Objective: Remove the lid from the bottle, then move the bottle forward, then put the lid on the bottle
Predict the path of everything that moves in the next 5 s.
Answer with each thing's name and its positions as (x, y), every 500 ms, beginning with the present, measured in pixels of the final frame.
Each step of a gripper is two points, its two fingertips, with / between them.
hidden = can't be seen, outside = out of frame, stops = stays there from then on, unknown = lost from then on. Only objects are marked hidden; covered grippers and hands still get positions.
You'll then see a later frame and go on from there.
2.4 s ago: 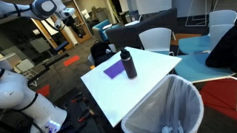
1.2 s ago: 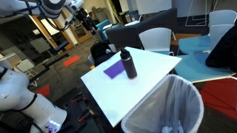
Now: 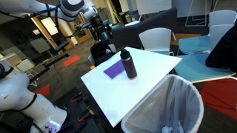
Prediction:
black bottle lid: (125, 54) (125, 54) (125, 54) (125, 54) (125, 54) (125, 54) (125, 54) (120, 50) (115, 46) (104, 43) (90, 50)
gripper: (104, 44)/(112, 38) (106, 46)/(116, 41) (110, 44)/(120, 37) (113, 47)/(122, 40) (117, 52)/(125, 45) (120, 54)/(127, 49) (123, 53)/(125, 51) (123, 51)/(125, 49) (120, 46)/(122, 44) (103, 43)/(105, 41) (89, 51)/(91, 49)

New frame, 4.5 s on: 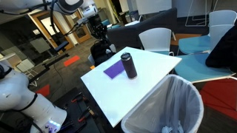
black bottle lid: (105, 42) (90, 49) (86, 55) (90, 64) (93, 70) (95, 74) (96, 76) stops
gripper: (105, 43)/(107, 41) (90, 50)/(91, 49) (86, 55)/(88, 54) (90, 64)/(91, 62) (92, 70)/(93, 69) (94, 74)/(95, 73) (95, 76)/(96, 75) (92, 73)/(95, 69) (96, 59)/(101, 54) (104, 50)/(111, 45) (106, 50)/(112, 44)

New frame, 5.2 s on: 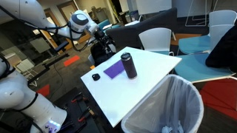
dark metal water bottle: (129, 66) (129, 66) (129, 66) (129, 66) (129, 66) (129, 66) (129, 66) (129, 66) (130, 66) (127, 66) (121, 69)
gripper: (110, 51)/(115, 45) (118, 56)/(123, 50) (121, 57)/(126, 52) (122, 57)/(127, 52) (122, 57)/(127, 52) (122, 58)/(127, 53) (122, 58)/(128, 53) (123, 59)/(128, 54) (123, 59)/(128, 54) (120, 59)/(126, 55) (113, 57)/(121, 53)

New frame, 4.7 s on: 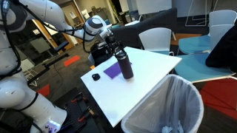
dark metal water bottle: (125, 66) (119, 70) (113, 74) (111, 79) (108, 86) stops
gripper: (118, 57)/(125, 53) (110, 58)/(118, 54) (101, 65)/(112, 60) (100, 71)/(110, 67) (97, 78)/(108, 74) (97, 80)/(108, 76) (96, 79)/(109, 75) (97, 74)/(109, 69) (95, 60)/(105, 53) (92, 57)/(99, 51) (92, 57)/(99, 52)

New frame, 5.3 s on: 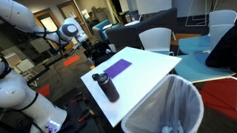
black bottle lid: (96, 77) (96, 77) (96, 77) (96, 77) (96, 77) (96, 77) (96, 76) (96, 74) (97, 73) (99, 68) (102, 62)
gripper: (94, 60)/(99, 55) (95, 69)/(97, 63) (92, 75)/(93, 70) (93, 75)/(94, 70) (93, 75)/(94, 70) (94, 75)/(95, 70) (95, 76)/(96, 71) (97, 76)/(97, 73) (97, 74)/(97, 73) (98, 64)/(100, 63) (102, 59)/(104, 57)

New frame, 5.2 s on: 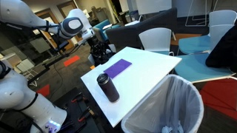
black bottle lid: (103, 60) (103, 61) (102, 62) (101, 64) (99, 70) (98, 72) (99, 73) (100, 74) (101, 76) stops
gripper: (103, 59)/(105, 58) (102, 62)/(104, 60) (102, 62)/(104, 60) (99, 64)/(102, 62) (97, 70)/(101, 68) (96, 72)/(100, 70) (97, 72)/(101, 71) (97, 73)/(101, 72) (96, 75)/(103, 71) (92, 73)/(105, 66) (81, 57)/(96, 51)

